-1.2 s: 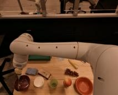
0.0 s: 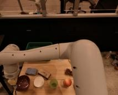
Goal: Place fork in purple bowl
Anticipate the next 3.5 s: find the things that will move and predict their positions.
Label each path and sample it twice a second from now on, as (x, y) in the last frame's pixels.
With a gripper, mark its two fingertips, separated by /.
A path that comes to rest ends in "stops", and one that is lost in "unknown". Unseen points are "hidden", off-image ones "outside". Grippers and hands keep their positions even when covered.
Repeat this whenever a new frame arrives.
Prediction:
metal fork: (15, 91) (18, 88) (20, 86) (21, 85) (21, 85) (20, 85) stops
robot's right gripper: (12, 84)/(12, 83) (14, 81)/(14, 80) (17, 76)/(18, 75) (18, 75)/(19, 74) (18, 75)/(18, 74) (17, 78)/(19, 72) (16, 81)/(20, 69) (16, 82)/(20, 69)

